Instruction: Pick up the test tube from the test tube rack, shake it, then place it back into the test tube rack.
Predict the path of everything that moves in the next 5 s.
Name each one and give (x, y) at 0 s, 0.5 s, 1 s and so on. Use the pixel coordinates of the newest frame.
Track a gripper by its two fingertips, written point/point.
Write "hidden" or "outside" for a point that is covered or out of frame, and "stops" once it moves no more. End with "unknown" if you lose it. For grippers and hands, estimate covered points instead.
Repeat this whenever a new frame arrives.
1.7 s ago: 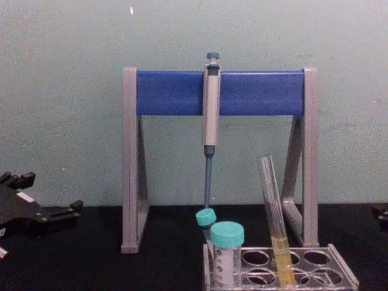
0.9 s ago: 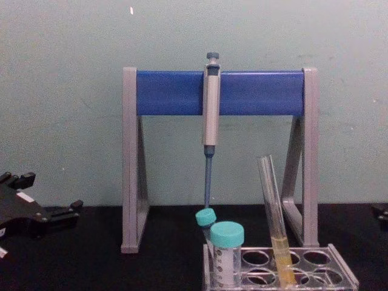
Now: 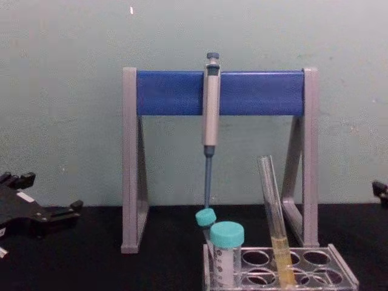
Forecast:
glass test tube with yellow liquid: (276, 226) (276, 226) (276, 226) (276, 226) (276, 226) (276, 226) (278, 225) (280, 225) (280, 225) (282, 215) (300, 165)
robot's right gripper: (379, 189)/outside (362, 161)/outside (303, 197)/(338, 161) (263, 200)/(299, 170) (251, 204)/(287, 179) (250, 204)/(286, 181) (251, 204)/(285, 181) (258, 199)/(277, 186) (265, 195)/(273, 189) (268, 191)/(276, 186) (291, 123)/(300, 120)

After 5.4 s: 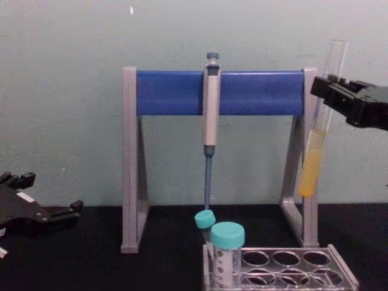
glass test tube with yellow liquid: (322, 118) (329, 131) (335, 144) (342, 157) (330, 137) (307, 133) (324, 143) (354, 151) (354, 151) (354, 152) (349, 145)
robot's right gripper: (317, 85)/(327, 82) (321, 87)/(331, 84) (311, 78)/(321, 75) (332, 123)/(339, 117) (326, 110)/(336, 103) (289, 89)/(297, 87) (329, 117)/(334, 115) (337, 112)/(345, 107) (306, 88)/(314, 86) (322, 118)/(327, 116) (340, 117)/(348, 110)

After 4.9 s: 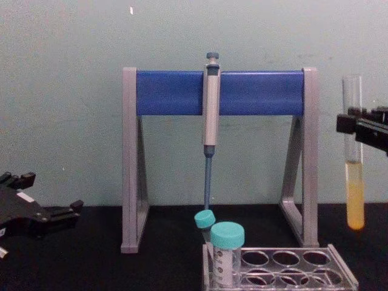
glass test tube with yellow liquid: (354, 152) (329, 116) (317, 119) (314, 136) (305, 162) (295, 189) (288, 211) (286, 220) (284, 225) stops
robot's right gripper: (342, 121)/(349, 115) (324, 82)/(333, 78) (314, 81)/(320, 79) (310, 98)/(316, 95) (291, 132)/(298, 127) (280, 158)/(288, 153) (276, 178)/(283, 173) (274, 189)/(280, 183) (272, 196)/(279, 190) stops

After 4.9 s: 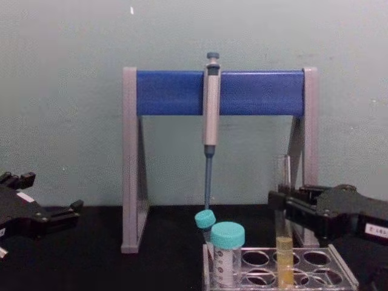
robot's right gripper: (271, 197)/(278, 191) (267, 199)/(280, 188) (260, 205)/(287, 183) (260, 206)/(288, 181) (308, 125)/(347, 113) (353, 197)/outside (357, 228)/outside (355, 225)/outside stops

